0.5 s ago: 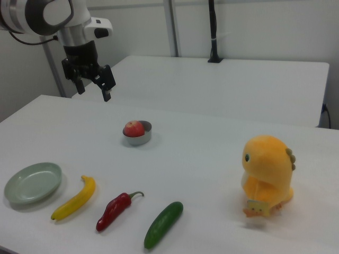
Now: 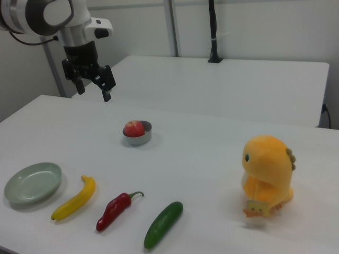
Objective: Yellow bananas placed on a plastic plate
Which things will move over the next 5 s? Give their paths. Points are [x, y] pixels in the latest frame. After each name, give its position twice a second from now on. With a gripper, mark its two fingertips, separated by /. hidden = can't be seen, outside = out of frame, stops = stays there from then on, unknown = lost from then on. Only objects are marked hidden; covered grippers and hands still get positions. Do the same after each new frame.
yellow banana: [77, 201] [77, 201] [77, 201] [77, 201] [77, 201] [77, 201] [77, 201] [77, 201] [77, 201] [77, 201] [74, 193]
gripper: [107, 100]/[84, 94] [107, 102]/[84, 95] [104, 112]/[81, 106] [101, 128]/[78, 121] [99, 144]/[74, 138] [96, 170]/[72, 162] [105, 189]/[82, 181] [108, 195]/[86, 186] [101, 196]/[79, 188] [99, 197]/[77, 190] [94, 199]/[82, 195]

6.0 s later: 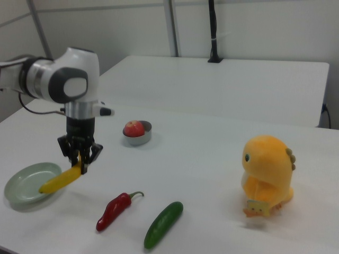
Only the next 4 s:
yellow banana: [67, 177] [55, 162] [43, 148] [35, 157] [33, 169] [33, 179] [35, 181] [37, 183] [39, 185]
gripper: [84, 174]/[76, 171] [84, 150]/[75, 148] [61, 144]/[53, 142] [51, 151]/[43, 150] [51, 164]/[44, 162] [48, 175]/[41, 173] [55, 170]/[34, 165] [57, 132]/[35, 127] [85, 102]/[64, 94]

